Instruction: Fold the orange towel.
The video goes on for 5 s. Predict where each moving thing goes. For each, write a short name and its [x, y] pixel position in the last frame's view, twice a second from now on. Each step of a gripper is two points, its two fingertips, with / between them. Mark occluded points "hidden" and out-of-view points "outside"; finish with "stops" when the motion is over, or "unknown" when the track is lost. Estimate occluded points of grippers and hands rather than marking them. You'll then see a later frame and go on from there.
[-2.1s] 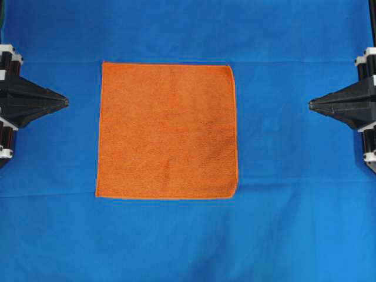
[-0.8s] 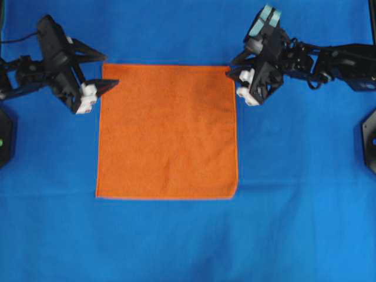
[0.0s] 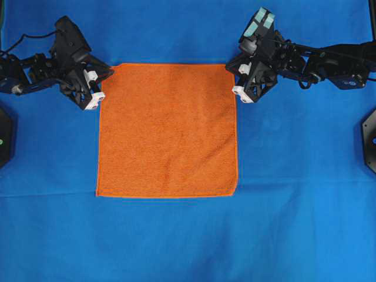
orange towel: [168, 130] [167, 129] [167, 146] [166, 160] [166, 163] [166, 166] [166, 167] [166, 167] [166, 166] [166, 163] [166, 155]
robot's left gripper: [113, 69]/[114, 71] [113, 65]/[114, 67] [107, 104]/[107, 107] [99, 170]/[99, 172] [104, 186]/[103, 189] [107, 174]/[103, 203] [105, 149]/[103, 176] [108, 129]/[110, 155] [109, 128]/[111, 144] [109, 132]/[109, 135] [105, 128]/[105, 131]
robot's right gripper: [224, 72]/[229, 63] [225, 68]/[230, 60] [226, 99]/[229, 89] [230, 168]/[231, 157] [229, 183]/[230, 171] [230, 200]/[230, 165] [225, 161]/[230, 128] [227, 149]/[235, 119] [225, 149]/[232, 122] [227, 140]/[229, 130] [226, 134]/[229, 124]

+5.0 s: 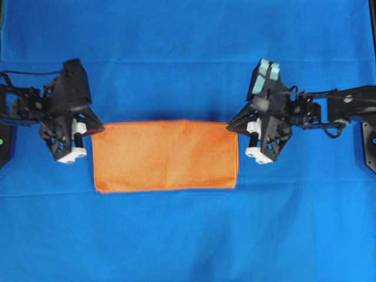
orange towel: [166, 155] [175, 138] [185, 122] [192, 106] [191, 97] [201, 103] [210, 108] [218, 113] [215, 113] [212, 111] [202, 114]
robot's left gripper: [105, 128]/[105, 130] [96, 116]/[96, 119] [116, 136]/[116, 139] [171, 164]/[170, 167] [194, 167]/[193, 171] [251, 175]/[250, 178] [246, 177]/[246, 180] [199, 176]/[199, 179] [199, 175]/[198, 185] [199, 171]/[196, 195] [165, 143]/[162, 168]
robot's right gripper: [226, 134]/[229, 124] [234, 124]/[236, 112] [228, 90]/[232, 79] [211, 33]/[217, 23] [187, 18]/[193, 7] [231, 27]/[237, 17] [232, 35]/[237, 25] [198, 44]/[203, 34] [196, 47]/[202, 35] [192, 49]/[204, 21] [213, 60]/[225, 30]

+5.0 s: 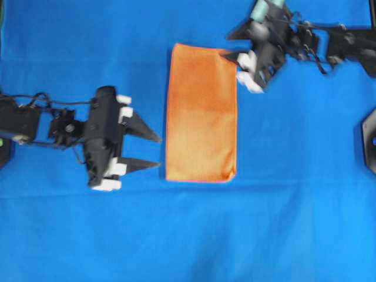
orange towel: [201, 114] [201, 114] [201, 114] [201, 114] [201, 114] [201, 113] [201, 111] [201, 111] [201, 110] [201, 115] [201, 133]
robot's left gripper: [163, 141]/[160, 167] [124, 92]/[126, 117] [117, 85]/[120, 109] [133, 61]/[140, 89] [167, 33]/[182, 63] [175, 35]/[184, 51] [182, 44]/[183, 46] [180, 39]/[181, 42] [180, 36]/[181, 39] [177, 61]/[178, 64] [175, 128]/[176, 132]
robot's right gripper: [216, 62]/[227, 32] [255, 98]/[262, 66] [256, 107]/[262, 74] [242, 80]/[254, 47] [227, 65]/[243, 38] [225, 65]/[235, 47] [227, 60]/[232, 52] [227, 53]/[232, 45] [228, 51]/[233, 43] [226, 77]/[230, 67] [227, 133]/[229, 122]

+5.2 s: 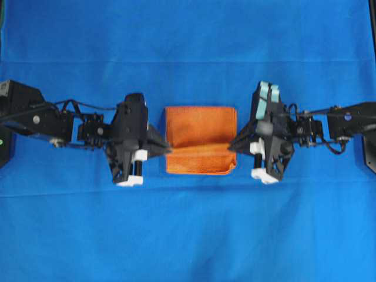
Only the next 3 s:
robot's left gripper: [172, 148]/[172, 152] [170, 166]/[169, 169] [172, 155]/[170, 180] [148, 141]/[144, 169] [83, 113]/[78, 144] [58, 116]/[53, 145] [58, 116]/[53, 146]
robot's right gripper: [228, 153]/[230, 143] [227, 163]/[228, 152] [224, 176]/[229, 144] [240, 168]/[240, 132] [295, 150]/[291, 110] [310, 154]/[305, 116] [309, 152]/[305, 115]

